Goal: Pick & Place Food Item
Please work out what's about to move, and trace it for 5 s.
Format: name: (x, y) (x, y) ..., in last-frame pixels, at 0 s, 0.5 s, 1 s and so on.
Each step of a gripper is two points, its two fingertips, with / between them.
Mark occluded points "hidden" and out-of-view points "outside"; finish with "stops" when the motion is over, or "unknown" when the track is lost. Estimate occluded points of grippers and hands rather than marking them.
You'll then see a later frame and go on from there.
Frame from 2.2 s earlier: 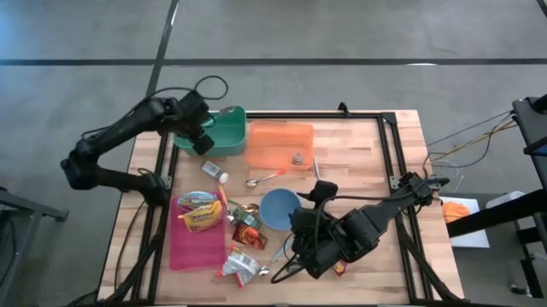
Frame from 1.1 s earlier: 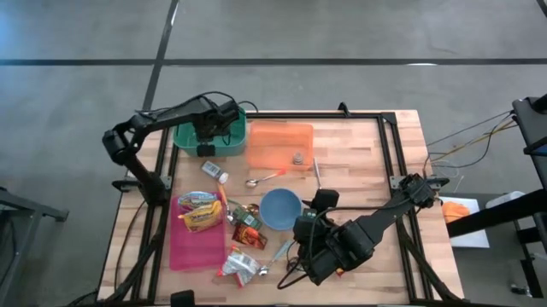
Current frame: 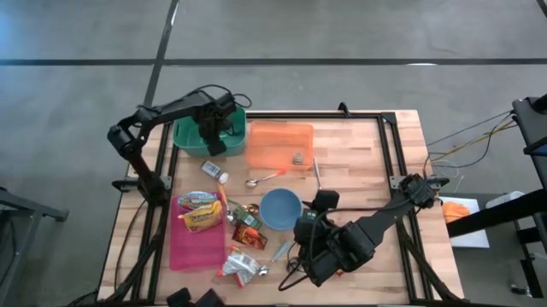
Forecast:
robot's left gripper: (210, 141)/(210, 143) (211, 145)/(212, 147) (211, 146)/(212, 147) (210, 144)/(213, 149) (208, 144)/(213, 152) (213, 130)/(219, 139) (207, 133)/(212, 143) (225, 154)/(228, 166) (228, 179)/(228, 191) (238, 193)/(235, 205) (238, 196)/(233, 211)
robot's right gripper: (298, 222)/(304, 203) (299, 225)/(305, 205) (299, 224)/(307, 206) (307, 200)/(318, 186) (295, 209)/(302, 191) (294, 205)/(300, 188) stops

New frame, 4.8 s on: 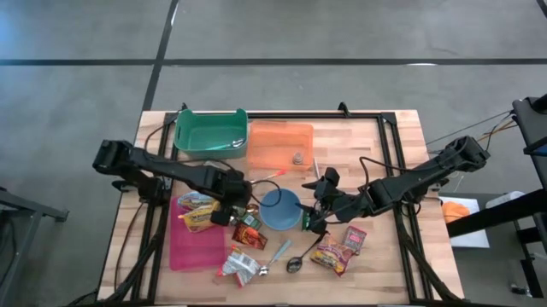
robot's left gripper: (238, 196)/(234, 209) (239, 198)/(231, 215) (242, 202)/(234, 219) (242, 208)/(236, 221) (241, 211)/(236, 218) (238, 213)/(237, 215) (238, 214)/(236, 218) (241, 208)/(235, 222) (242, 208)/(235, 222) (242, 209)/(235, 223) (243, 205)/(235, 218)

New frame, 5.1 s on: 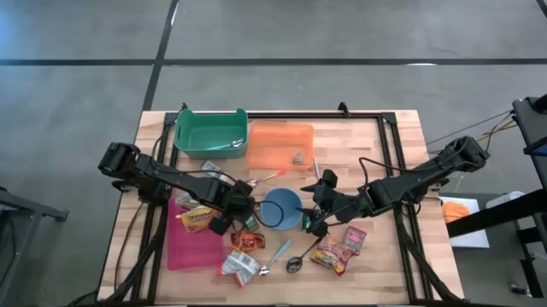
green spice bottle: (247, 218) (247, 218) (247, 218) (247, 218) (247, 217) (248, 212) (245, 208) (247, 206) stops
robot's right gripper: (295, 208)/(300, 190) (295, 208)/(300, 191) (295, 208)/(300, 191) (295, 208)/(300, 191) (295, 208)/(300, 191) (293, 212)/(297, 194) (288, 210)/(294, 193) (267, 216)/(273, 198) (263, 222)/(269, 203) (265, 227)/(271, 208) (266, 229)/(271, 210)

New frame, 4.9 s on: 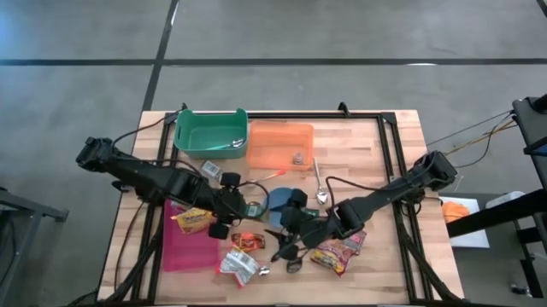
green spice bottle: (250, 208) (251, 208) (251, 208) (252, 209) (256, 211) (260, 213) (263, 216) (264, 216) (271, 212) (280, 207) (285, 207)
robot's left gripper: (246, 203)/(244, 214) (246, 204)/(244, 215) (247, 204)/(244, 216) (247, 205)/(245, 217) (248, 206)/(246, 217) (251, 209)/(249, 220) (255, 210)/(252, 222) (256, 211)/(253, 222) (254, 206)/(250, 224) (259, 197)/(257, 216) (263, 199)/(260, 219)
robot's right gripper: (266, 232)/(270, 212) (266, 228)/(272, 208) (267, 230)/(271, 210) (268, 230)/(272, 209) (267, 233)/(273, 206) (264, 228)/(272, 201) (264, 223)/(271, 203) (265, 221)/(269, 209) (267, 220)/(272, 208) (286, 217)/(292, 205) (290, 220)/(296, 207)

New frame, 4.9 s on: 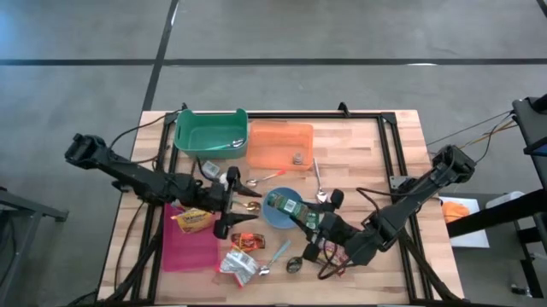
green spice bottle: (285, 205) (283, 216) (285, 222) (284, 224) (284, 227) (283, 228) (281, 223) (277, 221) stops
robot's left gripper: (262, 198)/(258, 218) (270, 208)/(264, 228) (269, 209)/(262, 229) (269, 211)/(262, 231) (267, 220)/(256, 241) (271, 210)/(260, 237) (271, 210)/(260, 237) (271, 208)/(261, 235) (270, 213)/(258, 240) (267, 218)/(260, 234) (267, 218)/(261, 232)
robot's right gripper: (291, 217)/(298, 204) (289, 226)/(293, 213) (289, 235)/(292, 221) (289, 239)/(291, 224) (291, 239)/(293, 225) (290, 238)/(292, 223) (287, 232)/(290, 218) (281, 230)/(284, 216) stops

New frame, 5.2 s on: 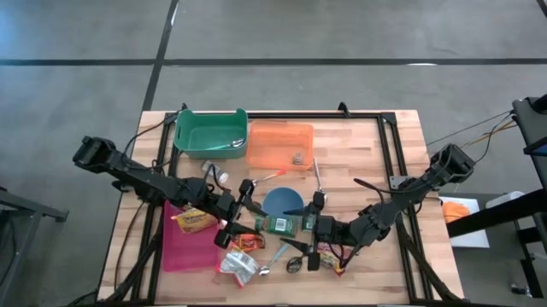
green spice bottle: (277, 225) (279, 213) (272, 188) (261, 155) (256, 136) hidden hidden hidden hidden hidden hidden
robot's left gripper: (267, 219)/(261, 233) (269, 206)/(265, 220) (266, 186)/(265, 200) (253, 145)/(257, 157) (250, 128)/(255, 137) (254, 137)/(255, 147) (253, 140)/(254, 149) (251, 147)/(251, 156) (250, 150)/(249, 159) (251, 147)/(251, 160) (248, 144)/(249, 158)
robot's right gripper: (280, 238)/(283, 214) (280, 231)/(287, 203) (283, 222)/(293, 197) (286, 231)/(296, 206) stops

